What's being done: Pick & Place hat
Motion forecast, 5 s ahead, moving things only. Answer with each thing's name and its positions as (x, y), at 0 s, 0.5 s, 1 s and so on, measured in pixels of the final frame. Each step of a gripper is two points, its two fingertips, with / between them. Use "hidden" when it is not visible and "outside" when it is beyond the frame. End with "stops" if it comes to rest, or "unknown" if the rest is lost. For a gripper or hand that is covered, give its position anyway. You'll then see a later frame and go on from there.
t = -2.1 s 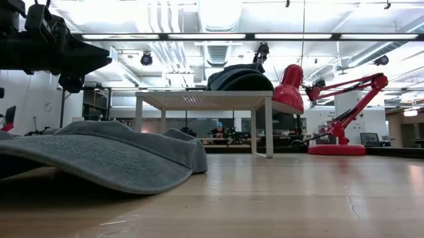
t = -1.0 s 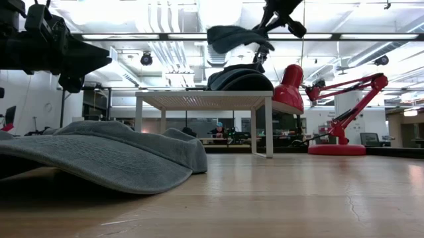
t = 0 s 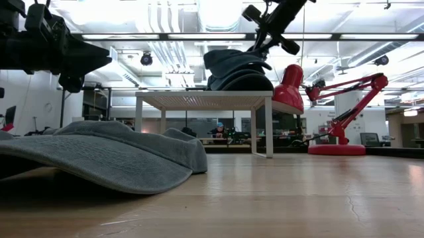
robot's left gripper: (110, 64)/(108, 58) (110, 64)/(108, 58) (110, 64)/(108, 58) (110, 64)/(108, 58) (110, 64)/(108, 57) (110, 57)/(108, 49) (107, 63)/(108, 56) (109, 69)/(112, 64) (84, 84)/(89, 81) (70, 92)/(77, 90) (69, 92)/(75, 91)
robot's right gripper: (252, 56)/(252, 56) (253, 57)/(254, 58) (251, 56)/(257, 60) (260, 45)/(266, 50) (266, 8)/(270, 13) (283, 1)/(283, 1) outside outside (314, 25)/(314, 25) (334, 17)/(334, 17) (339, 33)/(339, 33)

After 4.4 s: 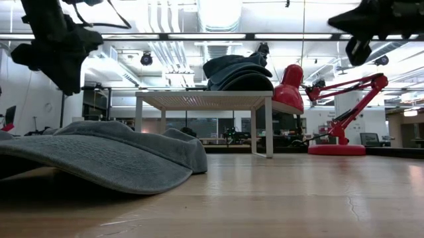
robot's left gripper: (72, 91)/(79, 89) (69, 92)/(75, 91) (69, 93)/(75, 91) (69, 93)/(76, 91) (70, 92)/(77, 91) (68, 92)/(81, 90) (58, 104)/(78, 103) (58, 108)/(79, 107) (57, 110)/(79, 110) (54, 127)/(79, 128) (58, 147)/(84, 146)
robot's right gripper: (327, 24)/(327, 24) (342, 25)/(342, 25) (333, 56)/(333, 56) (333, 69)/(332, 69) (332, 69)/(332, 69) (328, 73)/(328, 73) (328, 74)/(328, 74) stops

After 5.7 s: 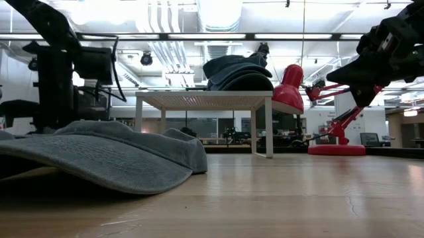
gray baseball cap: (72, 145) (65, 117) (94, 78) (123, 39) (150, 53) (170, 72) (176, 81) stops
robot's left gripper: (60, 149)/(61, 149) (59, 110)/(60, 110) (77, 57)/(77, 57) (116, 29)/(116, 29) (141, 52)/(141, 52) (155, 73)/(155, 73) (162, 82)/(162, 82) (159, 85)/(163, 84) (155, 84)/(168, 80) (151, 70)/(166, 64) (151, 49)/(165, 39)

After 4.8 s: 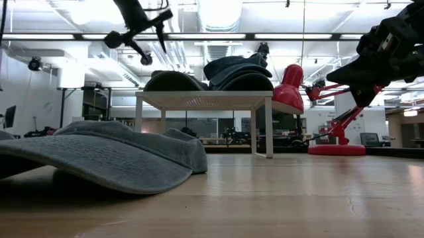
robot's left gripper: (149, 59)/(164, 51) (141, 39)/(156, 26) (55, 14)/(81, 5) outside outside outside outside outside outside outside outside

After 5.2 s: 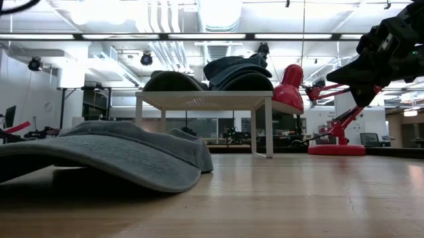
gray baseball cap: hidden (50, 25) hidden hidden (184, 2) (185, 15) (186, 36) (183, 49) (181, 56) (181, 59) (178, 59)
robot's left gripper: outside outside outside outside outside outside (168, 23)/(168, 23) (160, 36)/(160, 36) (159, 41)/(160, 41) (161, 46)/(165, 41) (157, 38)/(163, 28)

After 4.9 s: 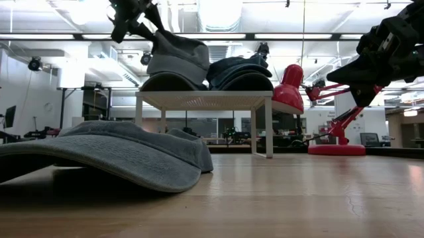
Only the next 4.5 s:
gray baseball cap: (178, 59) (178, 61) (176, 65) (175, 69) stops
robot's left gripper: (157, 39)/(163, 30) (155, 40)/(161, 30) (150, 49)/(158, 40) (149, 17)/(157, 6) (121, 10)/outside (92, 28)/(118, 21) (68, 69)/(96, 69) (64, 107)/(96, 106) (50, 136)/(86, 134) (64, 160)/(90, 155)

